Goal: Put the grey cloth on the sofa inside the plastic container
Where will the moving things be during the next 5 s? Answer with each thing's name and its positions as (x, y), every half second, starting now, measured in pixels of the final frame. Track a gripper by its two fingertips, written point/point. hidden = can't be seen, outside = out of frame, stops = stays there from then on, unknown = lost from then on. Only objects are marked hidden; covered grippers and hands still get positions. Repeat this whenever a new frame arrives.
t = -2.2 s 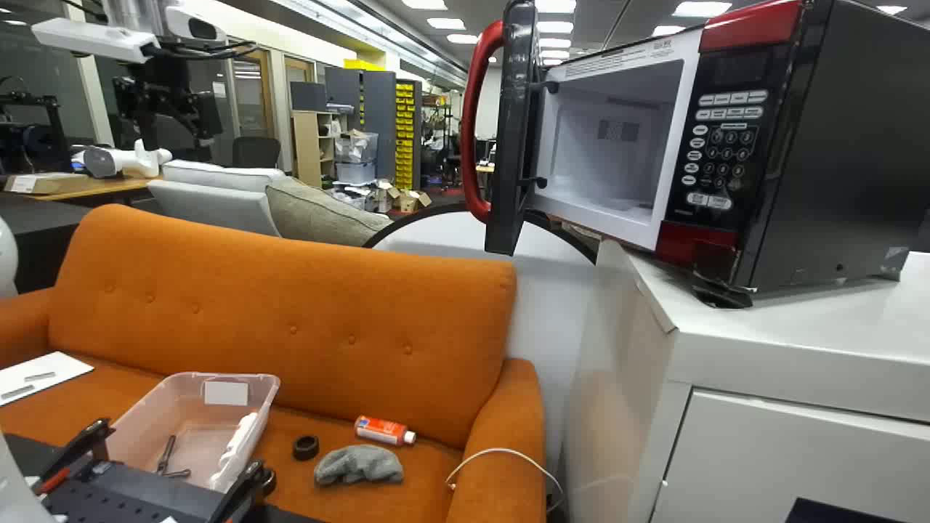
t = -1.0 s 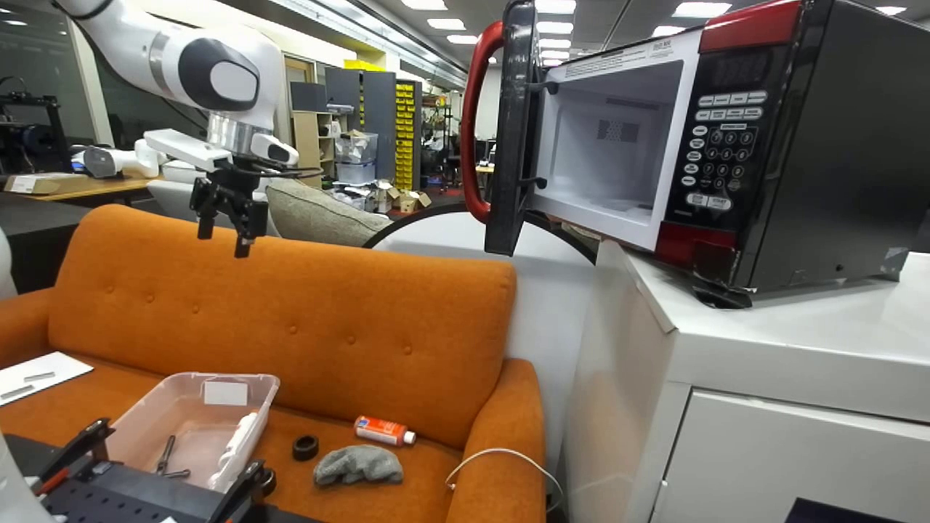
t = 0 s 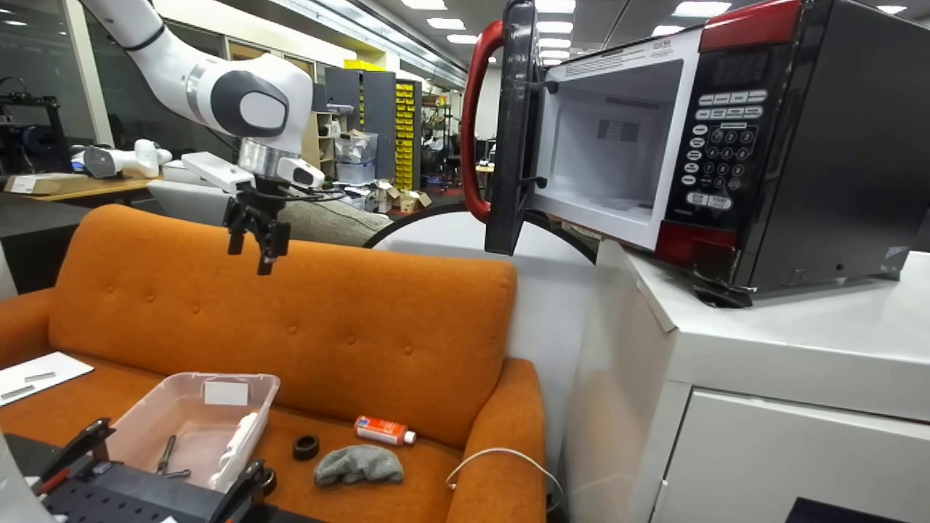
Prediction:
gripper: (265, 273)/(236, 255) (281, 327)/(265, 302) (287, 342)/(272, 317) (289, 349)/(275, 323) (305, 389)/(296, 362) (304, 396)/(295, 369) (302, 400)/(294, 372) (312, 419)/(305, 392) (317, 429)/(310, 402) (317, 430)/(309, 403) (328, 451)/(322, 423)

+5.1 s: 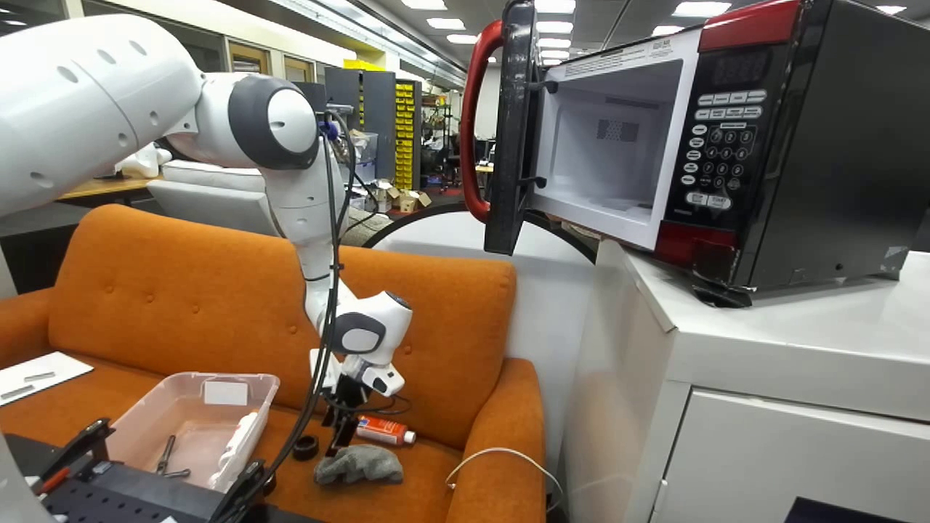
grey cloth: (357, 465) (357, 465) (357, 465) (357, 465) (358, 465) (359, 465) (361, 466) (357, 458) (317, 433) (277, 407) (182, 421)
gripper: (330, 454)/(325, 427) (339, 466)/(336, 438) (339, 466)/(336, 438) (353, 472)/(351, 445) (363, 482)/(364, 454) (366, 481)/(367, 457) (368, 476)/(369, 467) (376, 458)/(376, 455) (362, 426)/(362, 424) (291, 397)/(290, 395) (196, 408)/(194, 406)

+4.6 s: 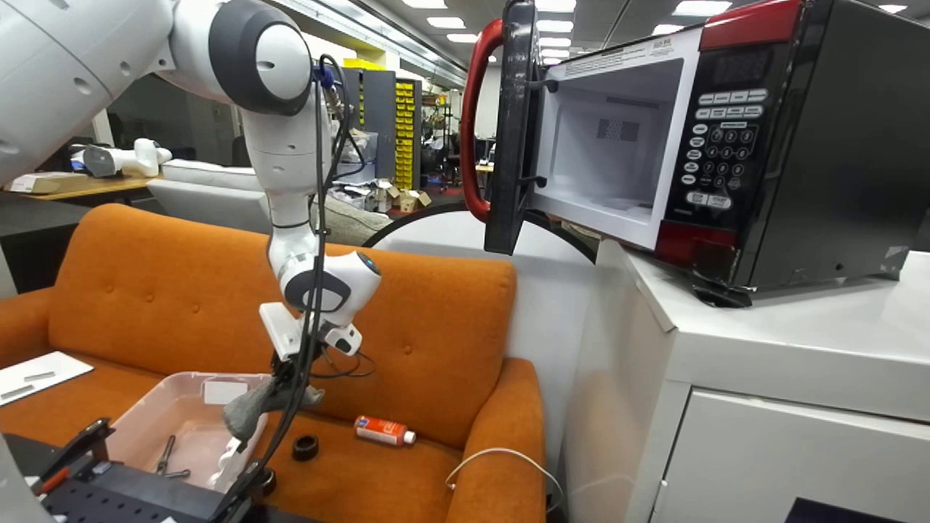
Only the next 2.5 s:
grey cloth: (263, 405) (178, 424) (159, 436) (156, 446) (175, 457) (187, 465)
gripper: (273, 395)/(272, 392) (180, 415)/(179, 412) (145, 439)/(143, 436) (156, 431)/(154, 429) (176, 435)/(159, 419) (186, 435)/(163, 412)

